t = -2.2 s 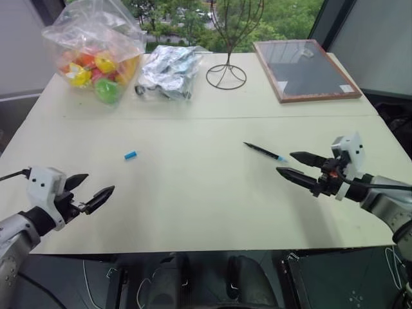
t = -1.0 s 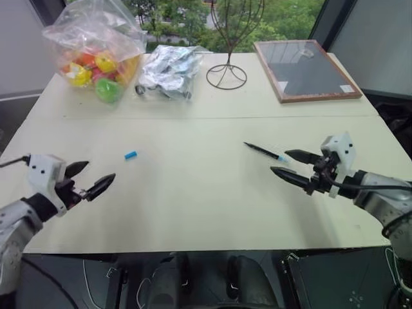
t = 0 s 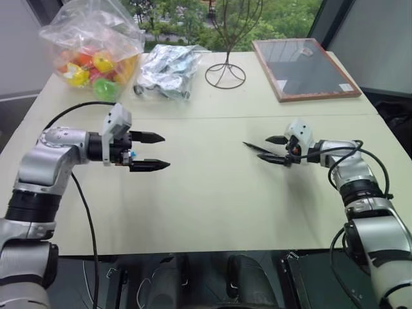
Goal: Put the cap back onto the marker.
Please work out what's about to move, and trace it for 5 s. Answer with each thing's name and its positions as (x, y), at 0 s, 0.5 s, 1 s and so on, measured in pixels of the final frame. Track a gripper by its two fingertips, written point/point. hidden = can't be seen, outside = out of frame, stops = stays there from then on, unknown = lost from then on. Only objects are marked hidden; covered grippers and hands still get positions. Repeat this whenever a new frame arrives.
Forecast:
black marker with light blue end: (265, 151) (265, 151) (265, 150) (263, 147) (245, 141) (230, 137) (233, 135) (234, 134) (238, 134) (246, 131) (248, 128)
blue marker cap: (131, 155) hidden hidden (131, 155) (131, 155) (131, 155) (131, 155) (130, 155) (130, 155) (154, 138) (182, 123)
left gripper: (165, 140)/(171, 164) (166, 140)/(172, 164) (165, 141)/(172, 165) (157, 141)/(167, 164) (135, 141)/(146, 161) (119, 143)/(130, 160) (129, 149)/(137, 161) (132, 152)/(135, 158) (133, 153)/(134, 157) (156, 136)/(157, 141) (185, 121)/(186, 127)
right gripper: (265, 140)/(257, 155) (262, 141)/(256, 154) (259, 143)/(256, 152) (255, 143)/(254, 147) (237, 138)/(236, 143) (223, 134)/(223, 139) (226, 132)/(225, 137) (227, 130)/(226, 136) (230, 129)/(229, 135) (237, 127)/(237, 133) (238, 125)/(238, 131)

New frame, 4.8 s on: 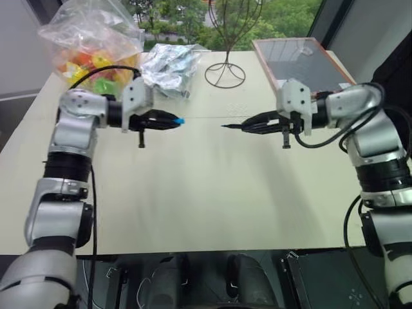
black marker with light blue end: (252, 127) (241, 129) (234, 127) (234, 127) (233, 126) (230, 127) (227, 129) (225, 130) (223, 131) stops
blue marker cap: (177, 121) (191, 126) (196, 126) (196, 127) (197, 129) (200, 127) (200, 130) (198, 131) (196, 133) stops
left gripper: (180, 119)/(180, 125) (192, 123)/(194, 129) (198, 124)/(199, 130) (198, 124)/(199, 131) (199, 126)/(200, 133) (202, 124)/(203, 131) (202, 127)/(203, 134) (199, 128)/(200, 135) (197, 130)/(198, 136) stops
right gripper: (241, 124)/(241, 130) (232, 126)/(232, 133) (224, 124)/(224, 131) (223, 124)/(224, 130) (222, 123)/(223, 129) (220, 124)/(221, 130) (217, 127)/(218, 133) (214, 127)/(215, 133) (211, 129)/(212, 134) (209, 128)/(210, 134) (208, 128)/(209, 134)

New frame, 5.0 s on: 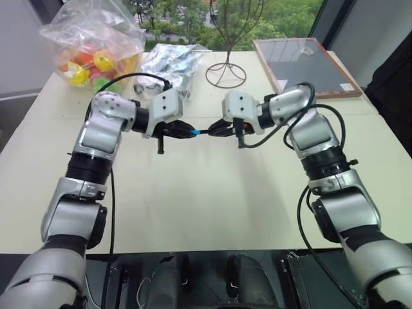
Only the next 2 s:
black marker with light blue end: (221, 131) (226, 133) (204, 133) (151, 135) (118, 139)
blue marker cap: (194, 132) (199, 134) (182, 138) (137, 148) (109, 156)
left gripper: (195, 129)/(196, 136) (201, 131)/(202, 137) (182, 136)/(185, 141) (136, 146)/(141, 150) (107, 156)/(113, 158)
right gripper: (208, 128)/(209, 135) (212, 125)/(214, 144) (225, 114)/(224, 146) (249, 103)/(239, 132) (261, 98)/(246, 126)

